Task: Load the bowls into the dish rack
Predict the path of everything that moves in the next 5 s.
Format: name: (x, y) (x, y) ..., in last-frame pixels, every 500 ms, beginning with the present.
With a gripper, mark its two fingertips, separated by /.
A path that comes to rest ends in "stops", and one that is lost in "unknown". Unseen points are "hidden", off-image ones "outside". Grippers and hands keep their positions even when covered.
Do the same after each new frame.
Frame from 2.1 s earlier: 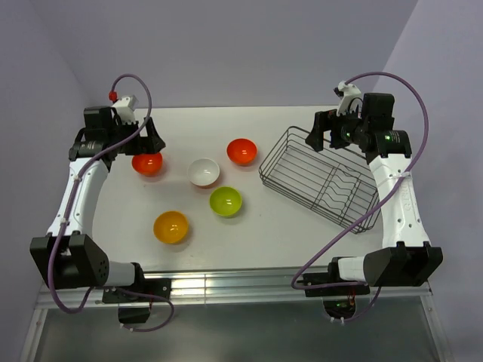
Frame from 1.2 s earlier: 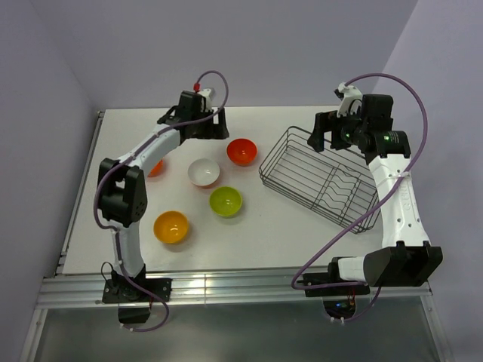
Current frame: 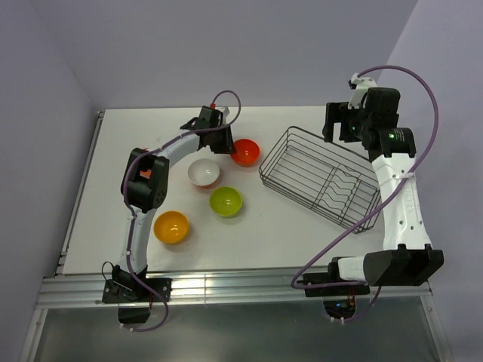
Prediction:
red-orange bowl: (245, 152) (244, 145) (239, 118) (239, 129) (241, 130) (246, 133) (246, 135) (247, 137) (248, 138) (266, 135) (321, 150)
robot's left gripper: (232, 152)/(236, 152) (233, 145)/(233, 145) (230, 119)/(230, 119) (232, 133)/(232, 133) (234, 134)/(234, 134) (239, 137)/(239, 137) (239, 139)/(239, 139) (240, 142)/(240, 142) (239, 148)/(244, 144) (232, 150)/(243, 141) (209, 136)/(223, 129)
robot's right gripper: (324, 131)/(352, 128) (315, 129)/(341, 126) (298, 120)/(318, 119) (277, 118)/(288, 125) (254, 130)/(264, 142) (245, 132)/(257, 143) (246, 132)/(257, 142) (248, 136)/(258, 145) (247, 138)/(258, 146) (264, 135)/(275, 142) (319, 152)/(334, 159)

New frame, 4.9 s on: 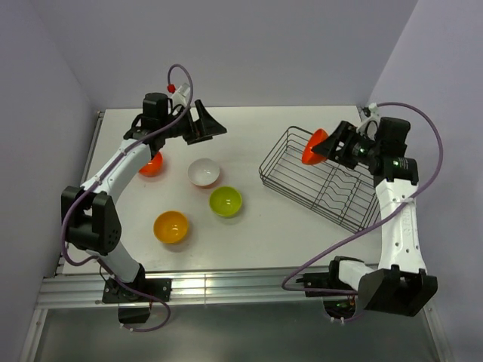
red-orange bowl: (315, 147) (361, 168) (376, 183) (379, 187) (378, 186) (373, 184) (372, 186) (371, 186) (370, 186) (368, 186) (365, 185)
robot's left gripper: (212, 137)/(226, 130) (197, 133)/(215, 128) (184, 132)/(203, 126) stops
robot's right gripper: (313, 148)/(327, 155) (353, 166)/(372, 173) (367, 177)/(388, 185) (370, 180)/(392, 188) (367, 179)/(388, 185) (363, 178)/(384, 183) (361, 182)/(381, 186) (359, 182)/(380, 184) (357, 183)/(378, 183) (356, 182)/(377, 183) (348, 179)/(374, 180)

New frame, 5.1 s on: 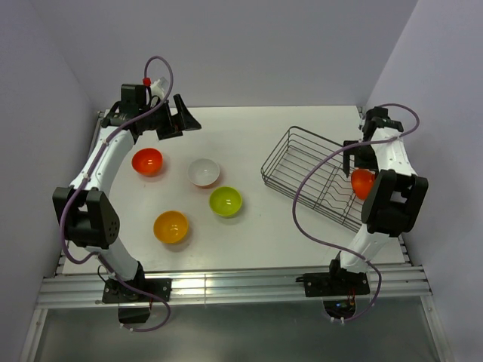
orange bowl with white interior: (204, 173) (204, 173) (204, 173) (204, 173) (204, 173) (204, 173) (204, 173) (203, 172) (203, 166) (206, 146) (213, 131)
robot's left gripper: (183, 133)/(200, 126) (179, 134)/(197, 132) (137, 153)/(156, 157) (123, 163)/(142, 161) (124, 165)/(142, 162) (137, 151)/(156, 152) (181, 152)/(197, 158) (188, 165)/(196, 168) (193, 168)/(194, 169) (195, 140)/(195, 140) (206, 135)/(206, 135)
robot's right gripper: (348, 176)/(375, 178) (347, 157)/(374, 158) (318, 155)/(341, 151) (307, 161)/(328, 158) (307, 164)/(327, 161) (306, 166)/(327, 164) (307, 169)/(328, 166) (307, 171)/(328, 168) (306, 170)/(327, 168) (292, 154)/(308, 158) (265, 139)/(277, 144)

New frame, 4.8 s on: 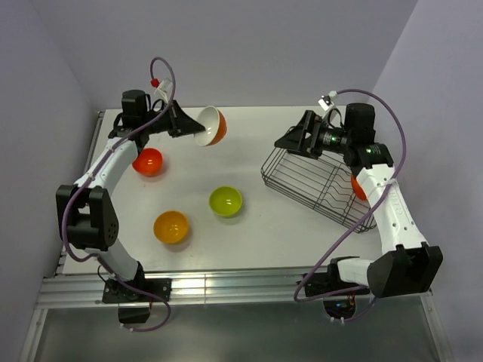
orange bowl with white interior: (211, 126) (217, 138) (222, 143) (224, 144) (224, 145) (225, 147) (226, 147) (228, 148) (267, 148) (324, 154) (360, 187)
robot's left gripper: (204, 128)/(204, 128) (212, 143)/(212, 143) (217, 146)/(217, 146) (219, 148)/(219, 148) (219, 148)/(219, 148) (220, 150)/(220, 150) (221, 151)/(221, 151) (219, 152)/(225, 149) (215, 143)/(226, 139) (206, 133)/(221, 132) (201, 136)/(218, 136)
robot's right gripper: (275, 143)/(288, 149) (239, 136)/(254, 141) (225, 141)/(241, 145) (220, 142)/(236, 148) (222, 142)/(234, 149) (222, 143)/(236, 151) (225, 145)/(236, 153) (228, 145)/(239, 152) (257, 142)/(270, 146) (320, 154)/(336, 158) (350, 183)/(371, 187)

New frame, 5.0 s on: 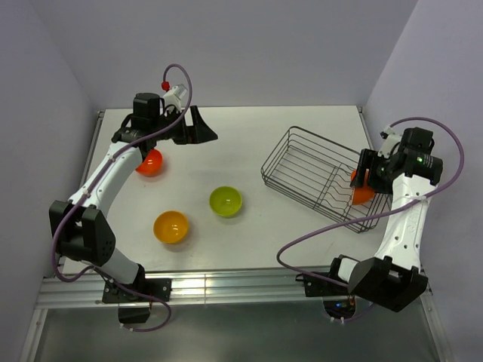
orange bowl with white interior: (363, 189) (376, 198) (375, 202) (369, 203) (366, 206) (362, 208) (359, 208) stops
robot's left gripper: (200, 137)/(217, 136) (196, 132)/(212, 130) (195, 134)/(211, 131) (194, 133)/(210, 130) (194, 132)/(210, 129) (193, 132)/(210, 128) (193, 132)/(210, 128) (193, 132)/(210, 128) (185, 134)/(201, 132) (173, 138)/(190, 143) (196, 175)/(210, 183)
robot's right gripper: (352, 185)/(374, 190) (366, 193)/(389, 199) (364, 195)/(386, 200) (357, 196)/(379, 200) (354, 201)/(376, 203) (349, 205)/(371, 205) (345, 205)/(368, 205) (340, 205)/(368, 204) (344, 167)/(373, 163) (325, 138)/(351, 134) (313, 148)/(334, 147)

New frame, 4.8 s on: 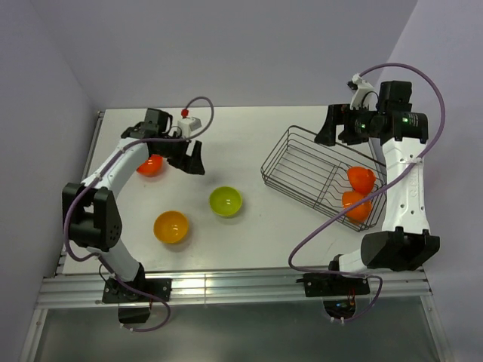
lime green bowl: (226, 201) (226, 201) (226, 201) (226, 201) (225, 201) (226, 188) (226, 151) (227, 132) (229, 132) (231, 135) (232, 136)
robot's left gripper: (190, 165)/(204, 172) (198, 177)/(210, 185) (211, 185)/(222, 194) (215, 190)/(222, 196) (218, 194)/(219, 195) (219, 189)/(219, 189) (219, 141)/(219, 141) (215, 130)/(215, 130) (220, 133)/(220, 133) (223, 136)/(224, 136) (225, 136)/(225, 136)
robot's right gripper: (316, 140)/(338, 137) (311, 151)/(332, 151) (311, 153)/(332, 153) (311, 153)/(332, 154) (307, 152)/(327, 154) (302, 146)/(318, 150) (278, 145)/(290, 146) (252, 140)/(264, 141) (237, 137)/(253, 139) (234, 135)/(250, 138) (232, 136)/(245, 140)

